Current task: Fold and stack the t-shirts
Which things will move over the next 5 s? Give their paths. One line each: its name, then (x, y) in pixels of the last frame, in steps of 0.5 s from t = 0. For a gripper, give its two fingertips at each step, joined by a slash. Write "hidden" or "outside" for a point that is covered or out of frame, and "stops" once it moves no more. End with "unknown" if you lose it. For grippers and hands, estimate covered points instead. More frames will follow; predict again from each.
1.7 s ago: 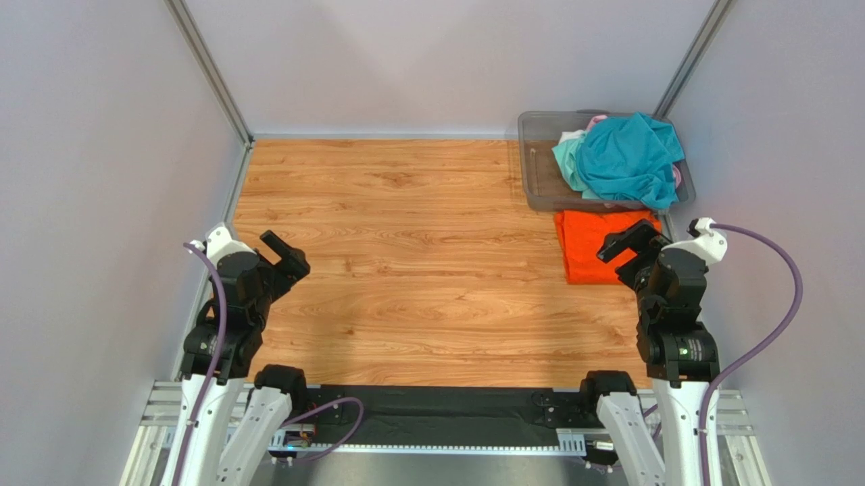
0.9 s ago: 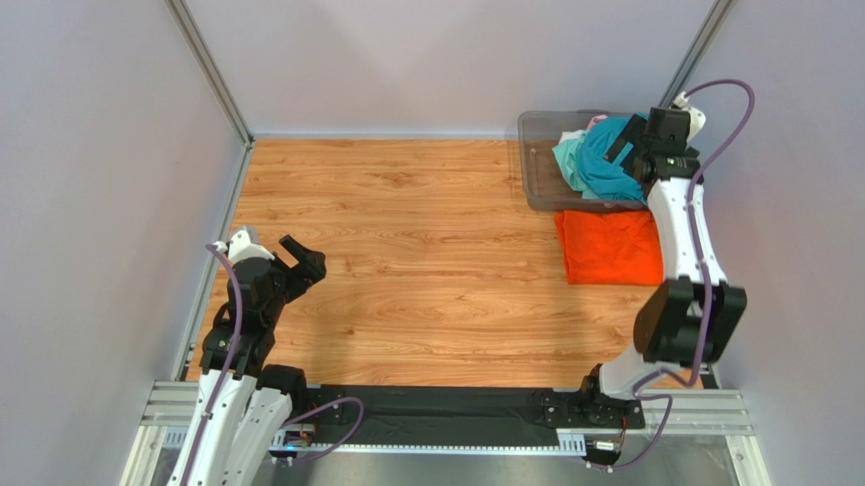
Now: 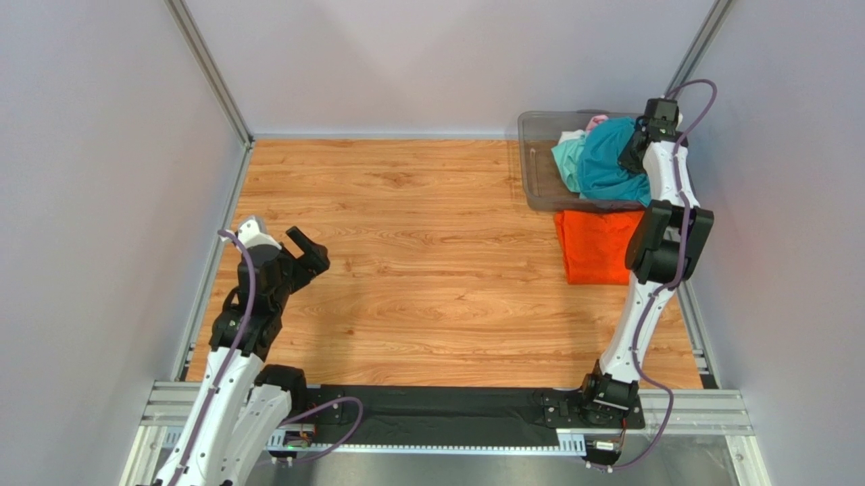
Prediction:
teal t-shirt: (627, 159) (590, 140) (567, 123) (606, 126) (621, 161) (626, 162) (629, 162) (638, 134) (593, 155) (468, 269) (435, 308)
mint green t-shirt: (584, 163) (550, 172) (529, 179) (558, 181) (570, 180) stops
pink t-shirt: (631, 154) (599, 175) (582, 190) (624, 182) (629, 185) (629, 185) (629, 185) (629, 179) stops
white t-shirt: (599, 154) (608, 165) (615, 173) (615, 165) (607, 161) stops
robot's left gripper: (292, 267)/(323, 247) (294, 280)/(323, 258) (293, 291)/(323, 269) (294, 285)/(324, 263) (299, 281)/(329, 258) (301, 280)/(331, 258) (301, 279)/(331, 257) (303, 281)/(332, 260) (309, 284)/(337, 265) (308, 296)/(337, 275) (329, 328)/(356, 307)
robot's right gripper: (628, 168)/(629, 168) (625, 89)/(627, 90) (600, 58)/(602, 59) (648, 71)/(650, 71) (606, 124)/(641, 136) (561, 144)/(594, 151) (590, 165)/(594, 166) (662, 79)/(662, 79) outside (522, 107)/(523, 107) (524, 252)/(558, 266)

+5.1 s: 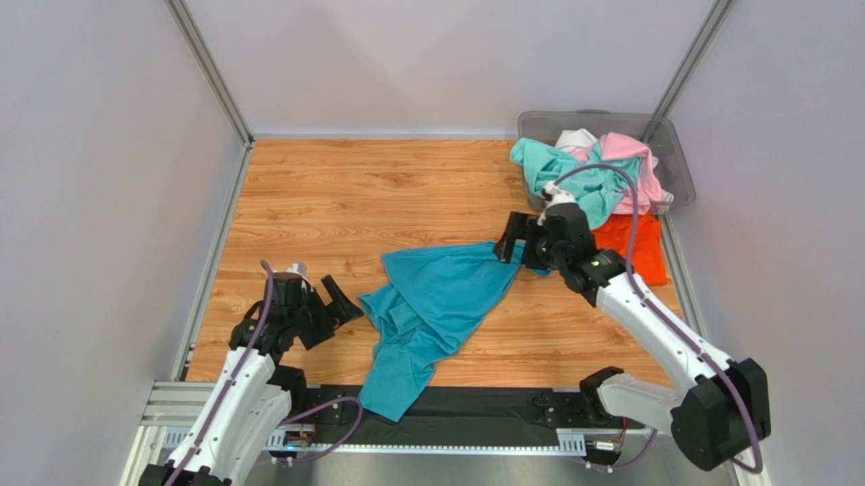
teal t-shirt: (435, 308) (435, 308) (435, 308) (416, 317) (422, 300) (438, 295) (422, 286) (414, 267) stops
robot's left gripper: (334, 332)/(361, 312) (347, 317)/(368, 300) (371, 304)/(371, 304) (362, 294)/(362, 294) (328, 270)/(328, 270) (287, 252)/(287, 252) (314, 204)/(314, 204) (334, 219)/(365, 203) (342, 331)/(374, 318) (358, 331)/(372, 325) (373, 326)/(373, 326)
robot's right gripper: (495, 249)/(531, 254) (370, 248)/(402, 235) (380, 261)/(390, 257) (414, 262)/(414, 262) (518, 226)/(518, 226) (613, 236)/(613, 236) (563, 247)/(563, 247) (539, 266)/(539, 266) (531, 277)/(532, 277) stops

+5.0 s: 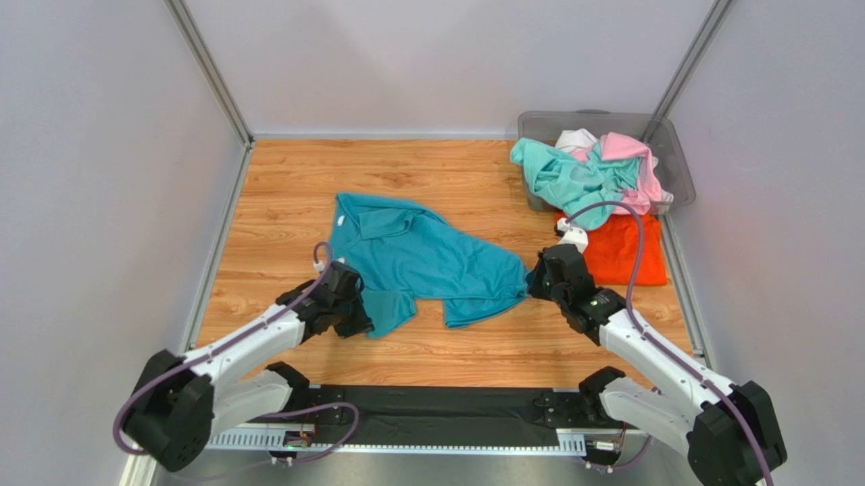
teal t-shirt: (415, 262) (413, 277) (388, 297) (412, 307) (411, 314) (406, 308) (406, 304) (406, 296) (406, 262) (405, 249) (404, 248)
robot's left gripper: (372, 326)/(372, 326) (323, 251)/(323, 251) (176, 239)/(176, 239) (196, 176)/(196, 176) (322, 175)/(336, 172) (315, 199)/(353, 190) (316, 295)/(351, 283) (322, 291)/(356, 281) (330, 249)/(362, 239) (324, 231)/(358, 220) (320, 339)/(351, 319)
robot's right gripper: (529, 277)/(529, 277) (548, 231)/(548, 231) (617, 223)/(617, 223) (632, 217)/(632, 217) (530, 200)/(530, 200) (486, 209)/(523, 213) (478, 278)/(515, 278) (473, 277)/(509, 275) (469, 236)/(504, 238) (464, 222)/(500, 222) (489, 262)/(527, 268)

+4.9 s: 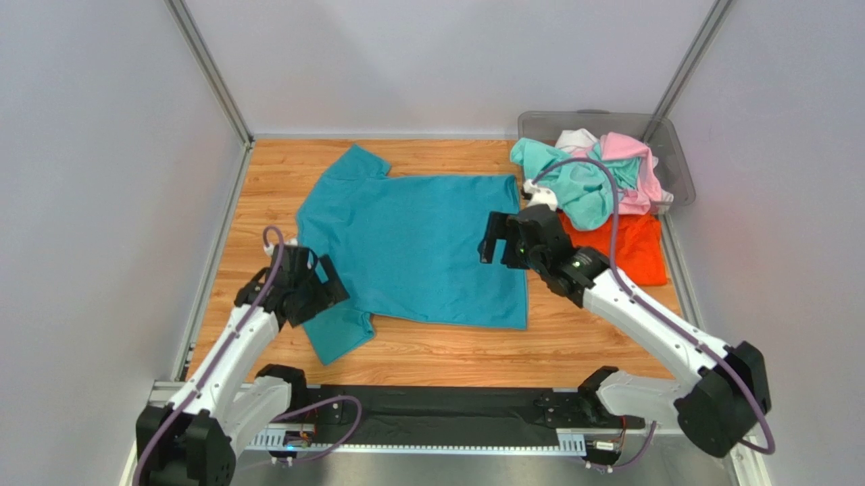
robot's left gripper: (315, 313)/(347, 295) (325, 349)/(351, 325) (314, 351)/(342, 324) (318, 365)/(336, 349) (314, 363)/(331, 350) (315, 356)/(331, 346) (318, 354)/(334, 344) (322, 356)/(339, 343) (325, 351)/(342, 338) (349, 340)/(361, 331) (359, 335)/(359, 335)
robot's right gripper: (480, 246)/(518, 250) (492, 264)/(529, 273) (493, 265)/(530, 273) (496, 268)/(533, 276) (508, 257)/(544, 268) (515, 254)/(551, 267) (521, 255)/(556, 267) (521, 257)/(556, 270) (526, 255)/(561, 268) stops

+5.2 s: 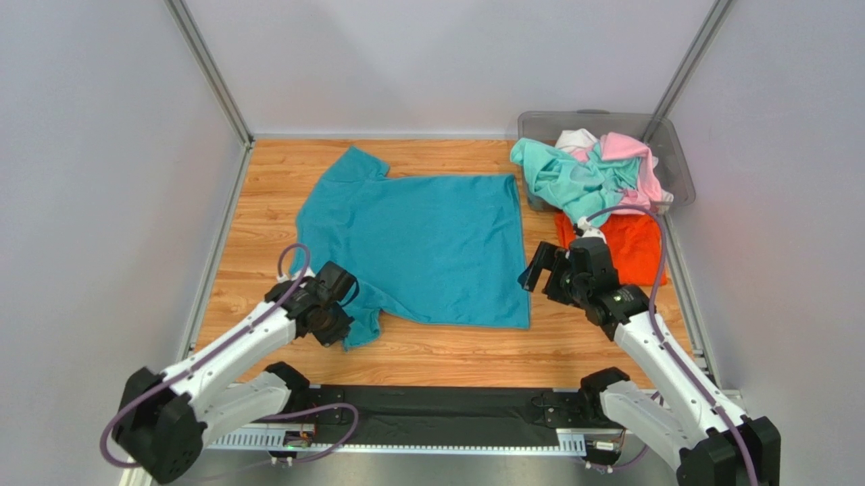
teal t-shirt: (407, 247) (404, 250) (404, 253) (405, 262) (409, 262) (412, 248) (411, 243) (412, 239) (412, 239) (412, 240) (409, 269)
robot's left gripper: (344, 334)/(344, 334) (324, 344)/(324, 344) (322, 342)/(322, 342) (325, 343)/(325, 343) (327, 330)/(327, 330) (331, 283)/(331, 283) (336, 254)/(336, 254) (336, 248)/(344, 244) (318, 262)/(350, 243) (326, 289)/(356, 270) (310, 322)/(341, 300)
robot's right gripper: (520, 278)/(555, 290) (511, 323)/(543, 330) (522, 324)/(530, 326) (528, 335)/(528, 335) (528, 327)/(528, 327) (530, 289)/(531, 289) (527, 263)/(527, 263) (528, 252)/(533, 253) (498, 253)/(534, 260) (478, 274)/(512, 277) (475, 314)/(509, 315)

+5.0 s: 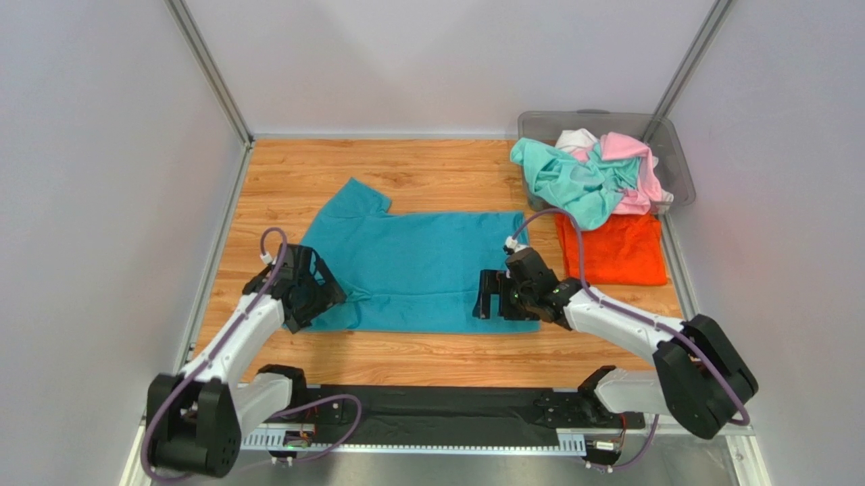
robot's left gripper: (311, 321)/(342, 300) (323, 309)/(351, 287) (339, 287)/(366, 266) (344, 265)/(371, 244) (319, 273)/(347, 250) (320, 291)/(326, 285) stops
robot's right gripper: (474, 312)/(508, 313) (478, 306)/(513, 307) (486, 306)/(523, 308) (489, 304)/(526, 306) (412, 286)/(439, 271) (360, 270)/(378, 255) (368, 268)/(369, 267) (386, 258)/(387, 258) (392, 254)/(394, 253) (385, 257)/(403, 250) (351, 272)/(370, 243)

